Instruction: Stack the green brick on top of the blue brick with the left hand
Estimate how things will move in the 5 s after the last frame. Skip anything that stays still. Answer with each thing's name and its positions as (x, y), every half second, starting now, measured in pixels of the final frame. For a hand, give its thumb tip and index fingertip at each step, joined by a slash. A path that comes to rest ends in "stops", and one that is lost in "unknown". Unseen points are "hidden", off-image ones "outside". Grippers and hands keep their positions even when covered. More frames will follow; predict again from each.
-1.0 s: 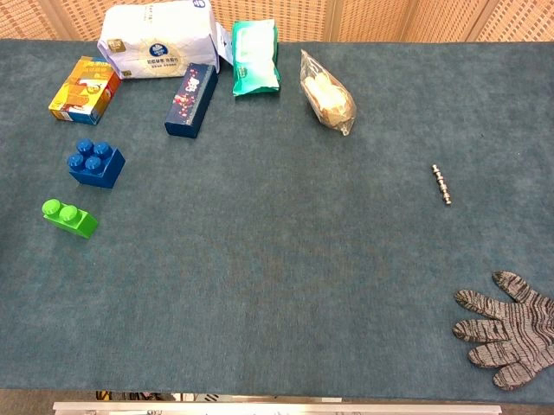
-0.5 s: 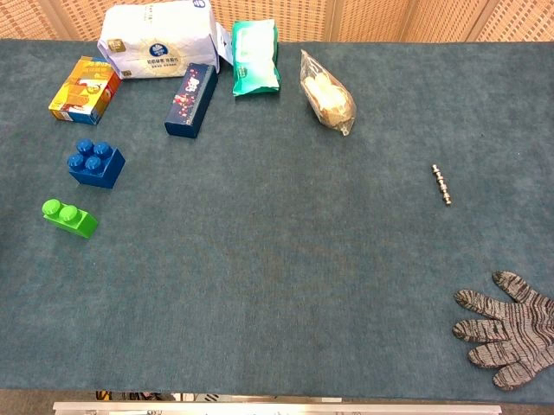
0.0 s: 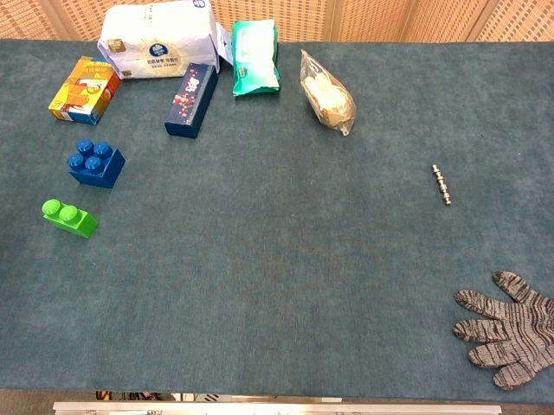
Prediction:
green toy brick: (70, 219) (70, 219) (70, 219) (70, 219) (70, 219) (71, 217) (64, 211) (54, 186) (61, 152) (81, 146) (94, 149)
left robot hand: outside (11, 219)/(35, 166) (41, 221)/(68, 178) (48, 227)/(73, 190) (51, 230)/(70, 199) (57, 227)/(71, 203) (51, 219)/(63, 197) (44, 195)/(51, 170) (52, 161)/(54, 135) (71, 154)/(78, 129) (84, 156)/(92, 133)

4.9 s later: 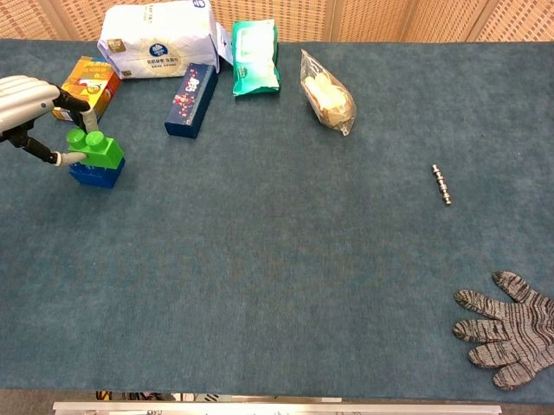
green toy brick: (95, 150) (89, 149) (83, 149) (77, 152) (79, 156) stops
left robot hand: (85, 156)/(94, 133) (79, 156)/(87, 133) (73, 156)/(80, 133) (68, 159)/(75, 136) (69, 163)/(76, 140) (71, 166)/(76, 143) (71, 168)/(76, 145) (65, 164)/(81, 134) (52, 149)/(70, 110) outside outside

